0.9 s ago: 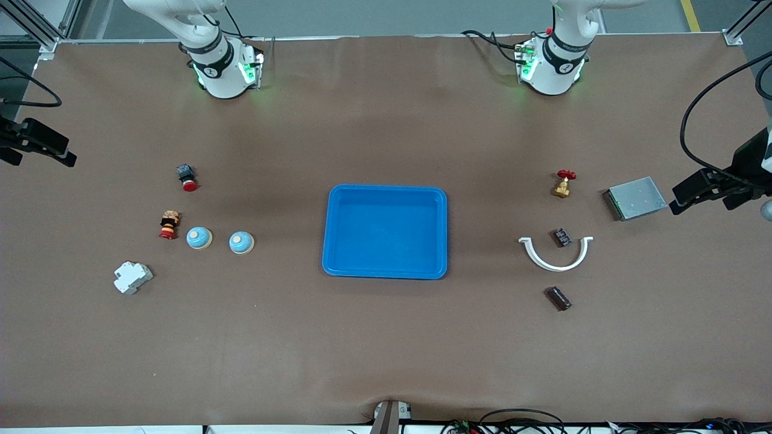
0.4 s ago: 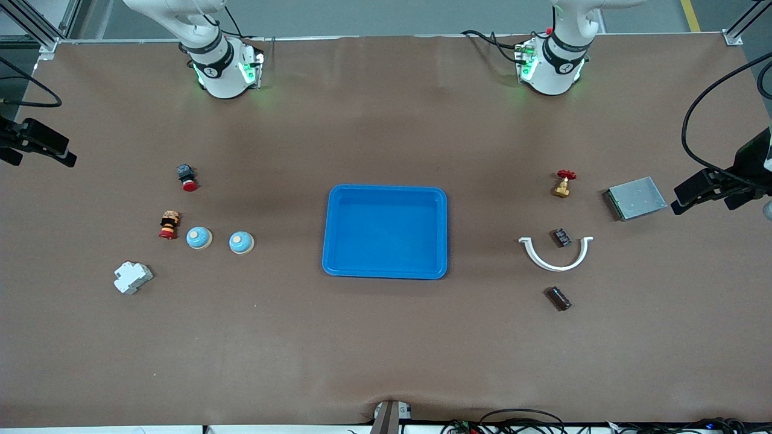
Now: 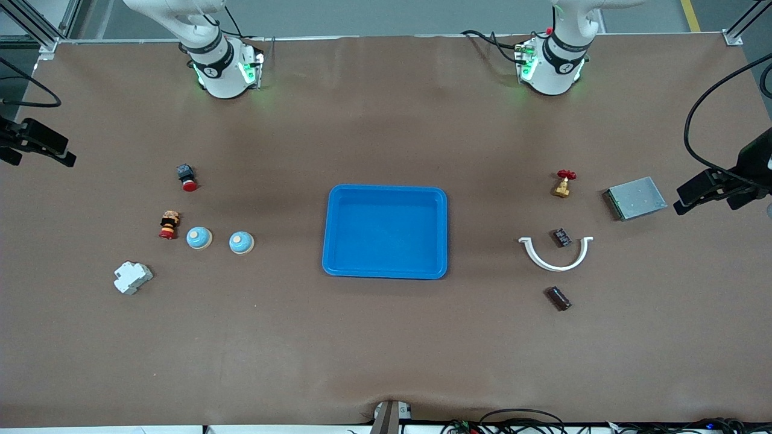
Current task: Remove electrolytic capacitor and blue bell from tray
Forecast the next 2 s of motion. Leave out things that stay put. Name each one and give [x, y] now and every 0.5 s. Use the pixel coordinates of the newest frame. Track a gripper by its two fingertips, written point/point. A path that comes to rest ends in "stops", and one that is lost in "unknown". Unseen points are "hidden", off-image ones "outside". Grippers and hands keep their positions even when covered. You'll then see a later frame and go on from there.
robot's left gripper: [678, 211]/[727, 206] [677, 211]/[726, 206] [676, 209]/[725, 204] [672, 188]/[721, 184] [668, 186]/[717, 182]

